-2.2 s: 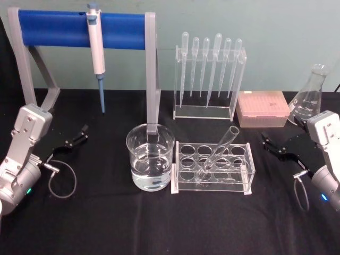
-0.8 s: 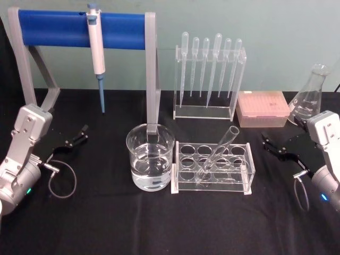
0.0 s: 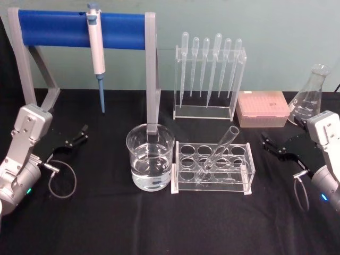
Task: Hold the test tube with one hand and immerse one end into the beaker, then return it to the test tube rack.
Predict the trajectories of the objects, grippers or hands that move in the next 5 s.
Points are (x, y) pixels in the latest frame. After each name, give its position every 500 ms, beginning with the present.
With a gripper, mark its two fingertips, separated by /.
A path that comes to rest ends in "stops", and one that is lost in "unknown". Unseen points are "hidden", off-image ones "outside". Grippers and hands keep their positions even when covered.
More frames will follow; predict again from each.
glass test tube: (216, 155) (216, 155) (216, 155) (216, 155) (216, 155) (216, 155) (216, 155) (216, 155) (215, 156) (214, 152) (213, 140)
robot's right gripper: (264, 137)/(295, 121) (264, 137)/(295, 121) (264, 137)/(295, 121) (264, 137)/(295, 121) (266, 140)/(297, 123) (246, 163)/(276, 143) (209, 156)/(237, 136) (208, 152)/(235, 134) (208, 145)/(223, 135) (215, 137)/(222, 133) (212, 121)/(219, 116)

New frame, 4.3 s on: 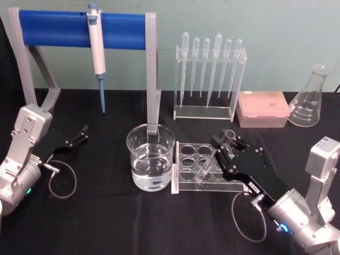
glass test tube: (214, 157) (213, 145) (212, 133) (212, 124) (212, 124) (212, 124) (212, 124) (212, 124) (210, 118) (174, 99) (159, 112)
robot's right gripper: (213, 141)/(220, 136) (216, 128)/(223, 123) (206, 113)/(212, 108) (205, 104)/(211, 99) (206, 104)/(211, 99) (206, 104)/(211, 99) (206, 104)/(211, 99) (206, 104)/(211, 99) (205, 100)/(211, 94) (165, 74)/(171, 68) (138, 93)/(143, 87)

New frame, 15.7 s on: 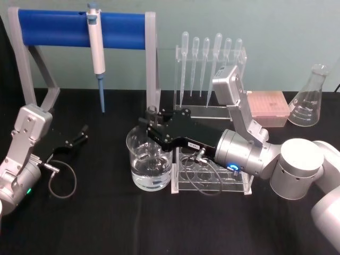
glass test tube: (152, 139) (153, 117) (169, 115) (189, 119) (209, 123) (212, 131) (210, 140) (206, 147) (203, 152) stops
robot's right gripper: (142, 124)/(147, 118) (142, 102)/(147, 96) (166, 65)/(171, 58) (198, 86)/(204, 79) (207, 102)/(212, 96) (207, 110)/(213, 104) (203, 121)/(209, 116) (200, 130)/(206, 124) (193, 140)/(203, 129) (227, 166)/(250, 143) (273, 151)/(306, 135)

